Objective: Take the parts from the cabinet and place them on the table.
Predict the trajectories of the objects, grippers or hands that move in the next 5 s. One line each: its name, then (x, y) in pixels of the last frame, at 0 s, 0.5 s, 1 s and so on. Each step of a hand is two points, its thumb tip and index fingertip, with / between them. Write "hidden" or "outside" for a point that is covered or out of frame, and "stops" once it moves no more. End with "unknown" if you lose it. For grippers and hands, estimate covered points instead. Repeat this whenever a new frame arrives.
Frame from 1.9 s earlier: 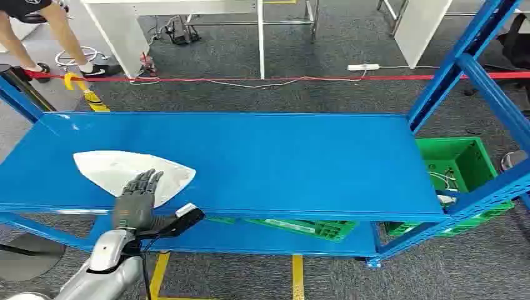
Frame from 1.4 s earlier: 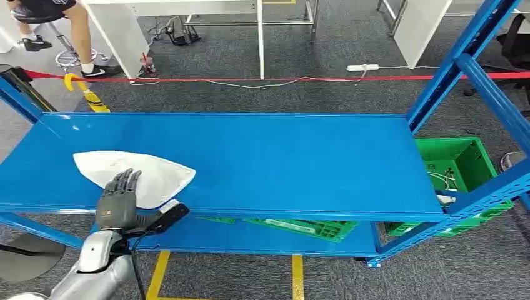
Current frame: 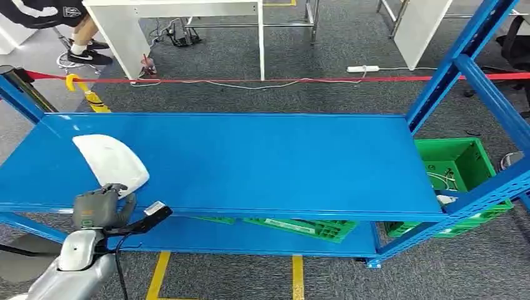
white plastic mirror cover: (113, 164) (104, 151) (117, 138) (120, 138) (121, 138) (125, 138) (127, 137) (128, 137) (129, 137) (129, 136) (115, 137)
left robot hand: (132, 193)/(127, 187) (113, 181)/(108, 174) (113, 172)/(109, 164) (118, 172)/(114, 165) (119, 172)/(116, 164) (123, 172)/(120, 163) stops

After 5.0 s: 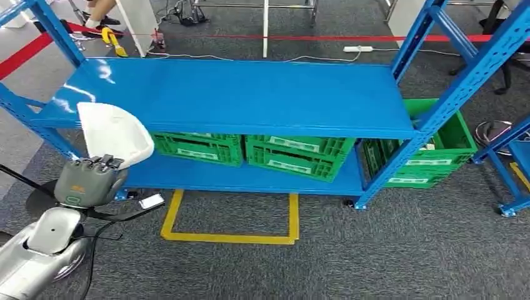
white plastic mirror cover: (115, 137) (121, 134) (128, 132) (133, 131) (129, 129) (121, 126) (117, 126) (114, 128) (112, 130) (92, 139) (80, 140)
left robot hand: (126, 168)/(123, 161) (125, 168)/(122, 160) (127, 166)/(124, 159) (128, 166)/(125, 158) (125, 165)/(121, 157) (120, 162)/(116, 154) (116, 162)/(112, 154) (112, 163)/(109, 155) (109, 165)/(106, 157) (87, 174)/(83, 167) (77, 177)/(73, 169)

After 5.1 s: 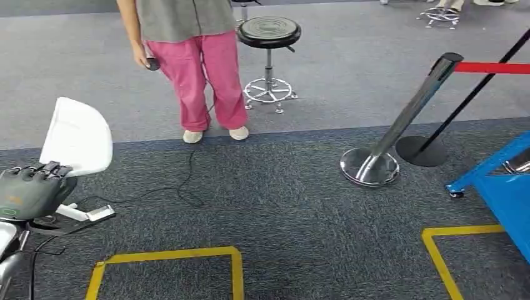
white plastic mirror cover: (78, 140) (77, 140) (78, 142) (77, 142) (75, 140) (74, 140) (72, 141) (69, 142) (78, 144) (89, 149) (87, 153)
left robot hand: (75, 177)/(71, 169) (71, 178)/(68, 171) (69, 178)/(66, 171) (68, 178)/(66, 170) (66, 176)/(66, 168) (66, 176)/(64, 168) (66, 177)/(64, 169) (67, 178)/(64, 170) (75, 180)/(71, 173) (76, 186)/(74, 178) (73, 192)/(71, 183)

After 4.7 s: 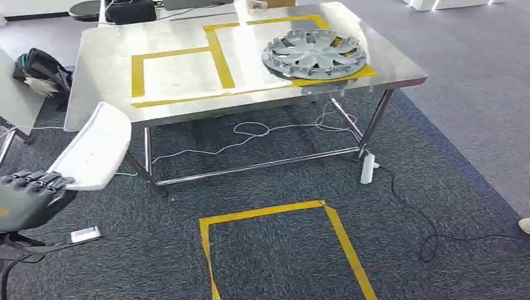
white plastic mirror cover: (93, 151) (84, 155) (75, 159) (68, 162) (69, 164) (56, 164) (65, 164) (74, 164) (76, 164) (87, 176) (107, 200)
left robot hand: (75, 189)/(74, 180) (71, 194)/(69, 185) (67, 198)/(65, 190) (61, 203)/(59, 195) (49, 208)/(46, 199) (50, 207)/(48, 199) (53, 208)/(52, 198) (55, 208)/(55, 198) (57, 208)/(57, 198) (61, 212)/(65, 198) (71, 225)/(76, 193)

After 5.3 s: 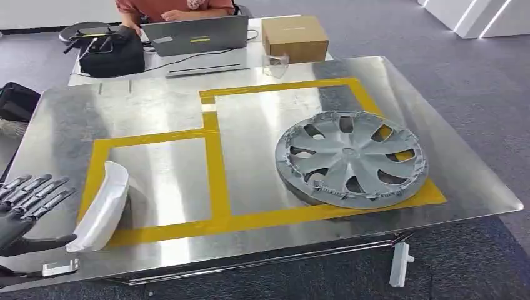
white plastic mirror cover: (102, 207) (111, 213) (121, 201) (123, 192) (137, 175) (158, 153) (167, 131) (186, 107) (187, 91) (189, 86) (194, 83)
left robot hand: (76, 237)/(75, 190) (65, 239)/(62, 185) (62, 238)/(57, 183) (58, 238)/(49, 183) (60, 234)/(49, 180) (69, 233)/(60, 181) (89, 225)/(85, 176) (91, 230)/(89, 179) stops

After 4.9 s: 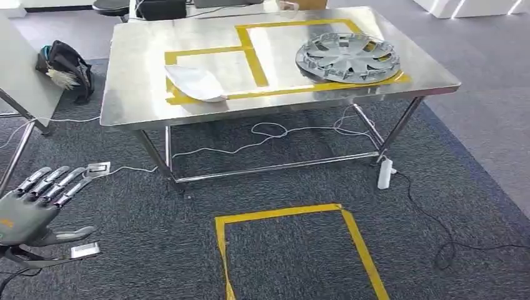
white plastic mirror cover: (195, 84) (188, 80) (189, 66) (238, 61) (282, 57) (352, 62) (414, 70) (479, 87) hidden hidden hidden
left robot hand: (94, 229)/(90, 178) (93, 228)/(89, 178) (94, 227)/(89, 177) (97, 224)/(90, 175) (97, 235)/(82, 189) (92, 252)/(69, 217) (89, 297)/(66, 274) outside outside outside outside

